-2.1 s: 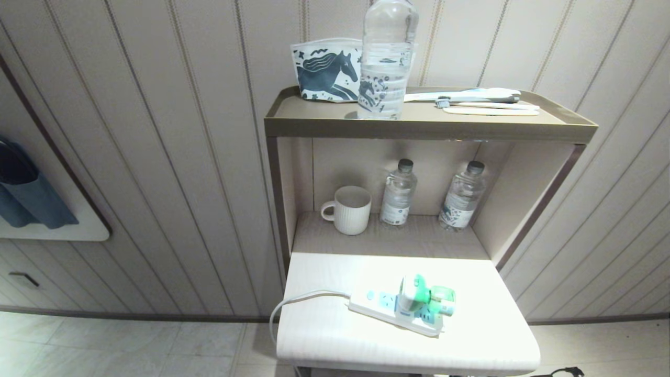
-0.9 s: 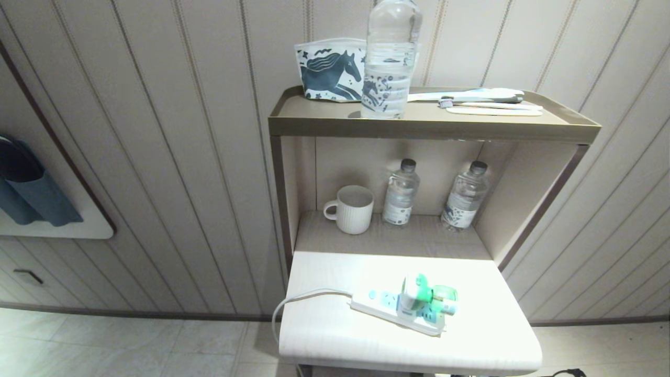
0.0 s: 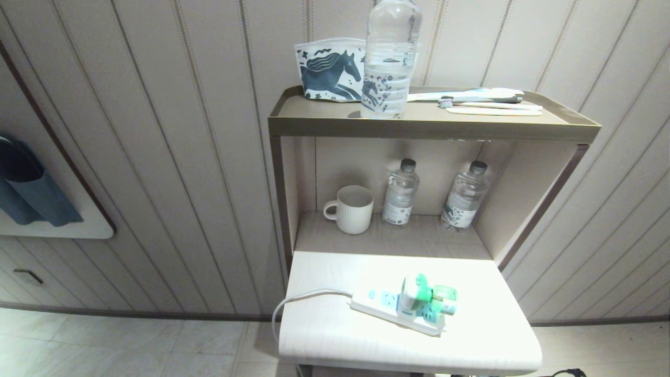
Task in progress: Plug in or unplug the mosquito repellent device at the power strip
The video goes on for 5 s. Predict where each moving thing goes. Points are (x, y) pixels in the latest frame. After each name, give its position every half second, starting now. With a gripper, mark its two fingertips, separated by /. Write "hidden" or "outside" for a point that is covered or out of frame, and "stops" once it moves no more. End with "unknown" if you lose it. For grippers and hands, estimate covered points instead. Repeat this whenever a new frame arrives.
robot's right gripper: outside outside outside outside outside (514, 261)/(515, 259) (445, 278)/(461, 249) (425, 312)/(443, 270) (423, 318)/(438, 271) (417, 319)/(428, 271) (407, 320)/(418, 273)

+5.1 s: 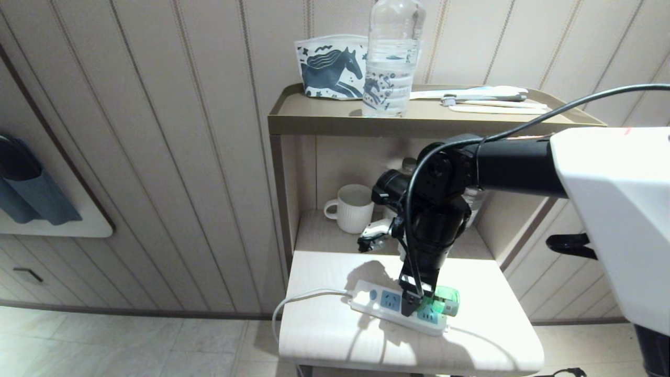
green and white mosquito repellent device: (428, 297) (428, 297) (430, 295) (431, 295) (426, 295) (421, 294) (412, 292) (400, 293) (396, 291) (391, 289) (390, 288)
white power strip: (398, 310) (398, 310) (399, 308) (401, 309) (395, 309) (389, 307) (381, 305) (372, 307) (369, 306) stops
robot's left gripper: outside outside outside outside outside (158, 297)/(158, 296) (249, 304)/(249, 304) (288, 304)/(289, 304) (309, 319)/(310, 319) (328, 320)/(329, 320) (337, 317)/(338, 317)
robot's right gripper: (407, 321)/(418, 274) (411, 323)/(422, 276) (414, 316)/(419, 290) (415, 319)/(421, 293) (409, 322)/(414, 295) (405, 317)/(411, 290) (397, 317)/(404, 290) (377, 316)/(386, 291) (366, 312)/(377, 289) stops

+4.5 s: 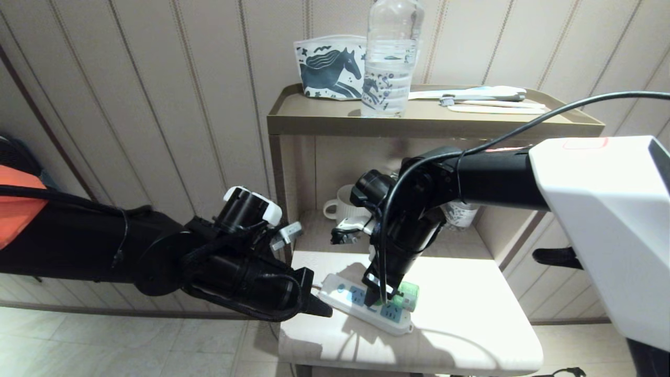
robot's left gripper: (329, 320)/(330, 320) (337, 317)/(338, 317) (358, 318)/(359, 317) (358, 317)/(359, 317) (344, 299)/(345, 299) (344, 288)/(345, 287) (343, 288)/(344, 288) (337, 298)/(338, 298) (342, 298)/(343, 298) (348, 303)/(348, 303) (349, 307)/(350, 307)
robot's right gripper: (366, 311)/(378, 289) (368, 309)/(379, 286) (366, 306)/(378, 284) (367, 307)/(379, 285) (367, 308)/(379, 286) (367, 308)/(379, 286) (366, 309)/(378, 287) (365, 307)/(377, 286) (362, 305)/(374, 284) (357, 300)/(369, 278) (357, 295)/(369, 272)

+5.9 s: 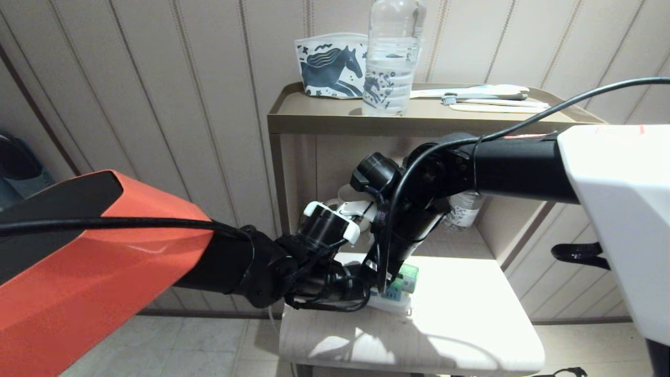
green and white mosquito repellent device: (389, 272) (394, 271) (397, 276) (397, 284) (396, 284) (396, 284) (397, 283) (398, 281) (396, 279) (391, 277) (389, 267)
robot's left gripper: (360, 309)/(361, 309) (367, 310)/(368, 310) (367, 308)/(368, 308) (358, 285)/(358, 285) (359, 289)/(360, 289) (353, 292)/(354, 292) (352, 294)/(353, 293) (347, 293)/(348, 292) (349, 297)/(350, 297) (353, 306)/(354, 306) (356, 310)/(358, 310)
robot's right gripper: (354, 290)/(366, 266) (353, 292)/(365, 268) (356, 298)/(368, 274) (359, 308)/(370, 283) (360, 305)/(371, 281) (356, 297)/(368, 274) (358, 297)/(370, 273) (361, 296)/(373, 272) (357, 291)/(369, 267) (352, 281)/(365, 260) (342, 262)/(356, 242)

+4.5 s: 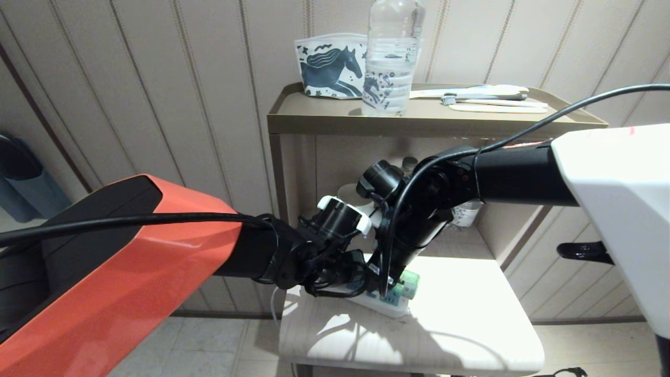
green and white mosquito repellent device: (392, 278) (389, 268) (387, 260) (387, 258) (389, 248) (401, 244) (422, 243) (452, 250) (491, 272) (543, 302) (565, 289)
white power strip: (364, 292) (363, 285) (362, 279) (362, 279) (359, 281) (362, 279) (362, 274) (355, 266) stops
robot's left gripper: (352, 305)/(353, 305) (356, 311)/(358, 311) (357, 310)/(358, 310) (356, 310)/(357, 310) (361, 320)/(362, 320) (361, 317)/(362, 317) (347, 291)/(348, 291) (322, 256)/(323, 255) (278, 274)/(279, 274) (158, 300)/(160, 300) outside
robot's right gripper: (352, 281)/(365, 260) (342, 263)/(356, 242) (341, 263)/(356, 244) (341, 263)/(355, 243) (351, 266)/(364, 244) (360, 269)/(373, 247) (388, 254)/(402, 233) (412, 257)/(427, 236) (440, 276)/(454, 251) (492, 307)/(507, 279) (510, 292)/(538, 276)

